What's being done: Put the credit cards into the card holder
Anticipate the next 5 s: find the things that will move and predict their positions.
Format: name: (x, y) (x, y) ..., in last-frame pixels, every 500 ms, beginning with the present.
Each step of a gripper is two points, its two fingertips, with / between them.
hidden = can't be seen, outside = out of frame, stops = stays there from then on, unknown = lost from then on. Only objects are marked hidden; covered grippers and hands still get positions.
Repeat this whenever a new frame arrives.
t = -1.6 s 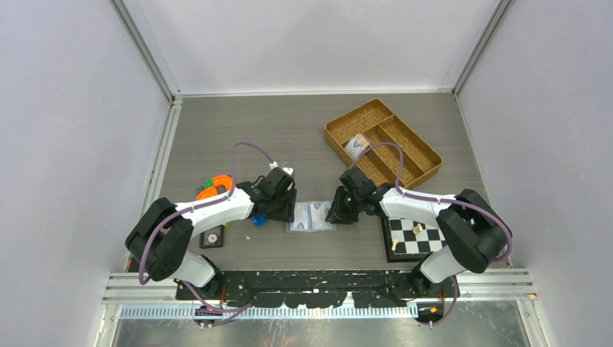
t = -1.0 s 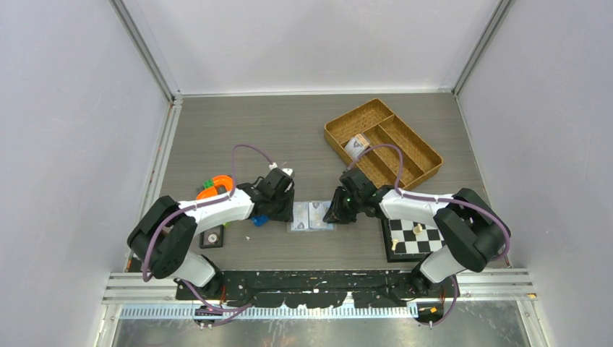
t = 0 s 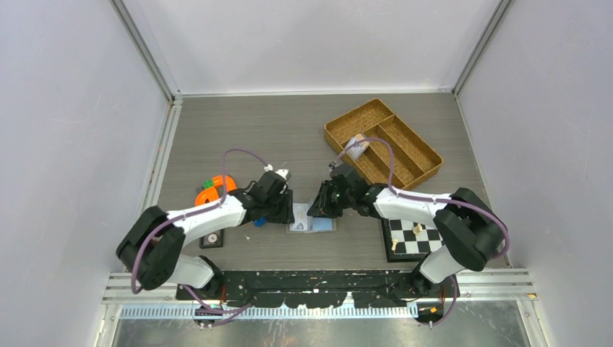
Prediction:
robot's left gripper: (286, 219)/(294, 220) (267, 214)/(278, 214) (256, 211)/(271, 210) (251, 177)/(274, 178) stops
robot's right gripper: (308, 213)/(312, 214) (291, 211)/(298, 213) (285, 194)/(303, 194) (342, 146)/(367, 141) (352, 153)/(373, 143) (360, 149)/(378, 140) (365, 146)/(375, 141) (367, 143)/(370, 142) stops

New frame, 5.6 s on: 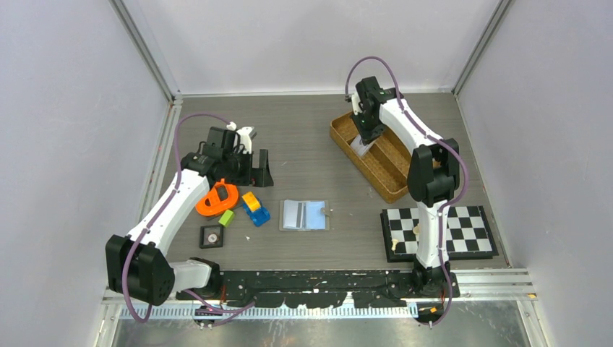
white credit card: (361, 146) (361, 146) (361, 146) (359, 143) (330, 179) (310, 206) (311, 202) (319, 177) (330, 154) (346, 139) (367, 143)
robot's left gripper: (249, 181)/(273, 183) (249, 182)/(273, 183) (250, 182)/(274, 183) (253, 181)/(275, 183) (275, 182)/(291, 189) (296, 197)/(303, 207) (306, 207)/(307, 208) (314, 172)/(314, 172) (327, 154)/(327, 154) (343, 139)/(343, 139) (351, 142)/(359, 140)
robot's right gripper: (364, 144)/(367, 143) (360, 144)/(363, 143) (354, 146)/(355, 145) (355, 140)/(356, 140) (335, 162)/(336, 162) (314, 201)/(314, 201) (315, 194)/(323, 187) (329, 167)/(342, 166) (334, 153)/(343, 156) (353, 140)/(353, 140) (374, 145)/(374, 146)

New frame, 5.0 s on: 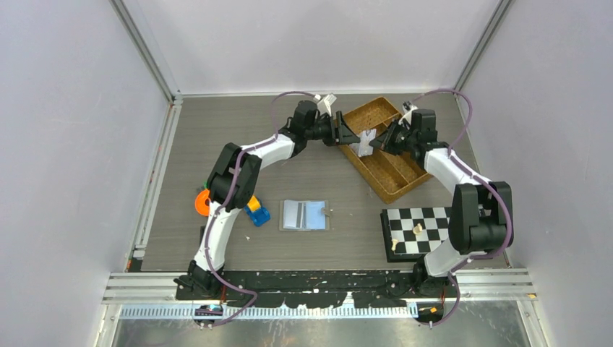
wicker divided tray: (388, 150) (393, 148) (396, 147) (396, 147) (397, 147) (397, 147) (397, 147) (399, 146) stops
white credit card: (366, 143) (376, 145) (377, 151) (384, 166) (386, 169) (386, 169) (387, 168) (389, 168) stops
white patterned credit card: (362, 145) (367, 142) (369, 141) (370, 141) (369, 142) (369, 142) (371, 142) (373, 140) (376, 139) (357, 149) (329, 163)
robot's left gripper: (352, 141)/(359, 139) (347, 145)/(357, 144) (353, 150)/(363, 149) (359, 144)/(369, 142) (350, 152)/(362, 150) (323, 151)/(335, 148) (317, 152)/(330, 150) (316, 153)/(329, 151) (315, 156)/(328, 153) (311, 156)/(324, 153) (298, 164)/(311, 169)
robot's right gripper: (372, 144)/(372, 144) (381, 149)/(382, 149) (383, 151)/(385, 151) (378, 155)/(379, 155) (369, 143)/(387, 143) (366, 139)/(383, 134) (370, 143)/(388, 138) (375, 139)/(392, 135) (382, 134)/(386, 133) (376, 128)/(376, 128) (340, 143)/(340, 143)

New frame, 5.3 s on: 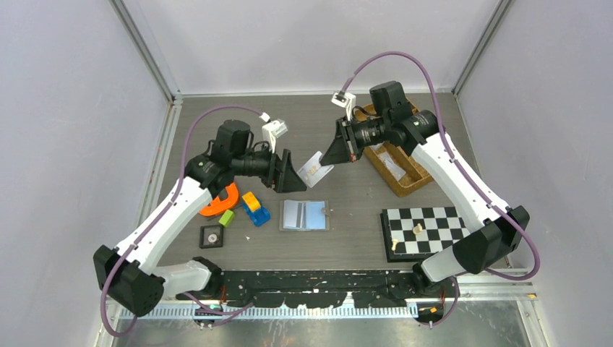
white patterned credit card: (314, 170) (308, 167) (301, 165) (297, 164) (296, 163) (295, 162) (299, 170) (306, 198) (308, 217) stops
robot's left gripper: (296, 179)/(307, 186) (306, 194)/(307, 194) (297, 186)/(297, 186) (297, 174)/(297, 174) (296, 173)/(296, 173) (296, 172)/(296, 172) (293, 176)/(301, 177) (279, 205)/(292, 204) (278, 217)/(290, 216) (278, 217)/(286, 217) (278, 217)/(285, 217)
robot's right gripper: (323, 161)/(323, 161) (317, 180)/(317, 179) (310, 175)/(320, 169) (305, 162)/(307, 162) (301, 162)/(305, 162) (302, 163)/(305, 163) (304, 166)/(304, 166) (313, 203)/(313, 203) (314, 216)/(314, 216) stops

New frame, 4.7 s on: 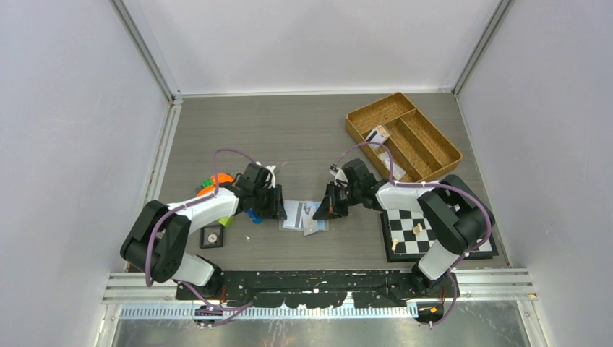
robot's left gripper: (278, 217)/(286, 216) (279, 217)/(285, 217) (280, 217)/(286, 217) (280, 217)/(286, 217) (282, 216)/(287, 216) (285, 218)/(290, 217) (288, 218)/(293, 217) (290, 219)/(295, 218) (290, 219)/(295, 218) (281, 202)/(296, 201) (250, 166)/(274, 169)
robot's right gripper: (314, 218)/(314, 218) (314, 217)/(314, 217) (313, 213)/(313, 213) (311, 212)/(311, 212) (308, 212)/(315, 213) (307, 212)/(318, 214) (304, 212)/(313, 214) (303, 211)/(312, 214) (302, 206)/(310, 210) (315, 174)/(338, 175) (363, 147)/(386, 145)

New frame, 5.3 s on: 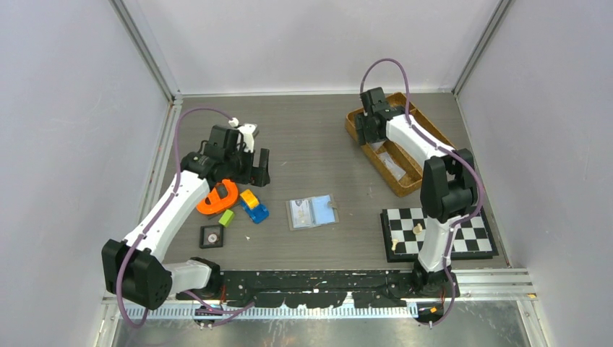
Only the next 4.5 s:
robot's right gripper: (365, 143)/(384, 138) (364, 140)/(385, 135) (364, 141)/(383, 136) (361, 142)/(380, 136) (350, 147)/(367, 139) (351, 140)/(371, 133) (351, 151)/(369, 145) (350, 149)/(366, 144) (353, 145)/(365, 141) (355, 144)/(364, 141)

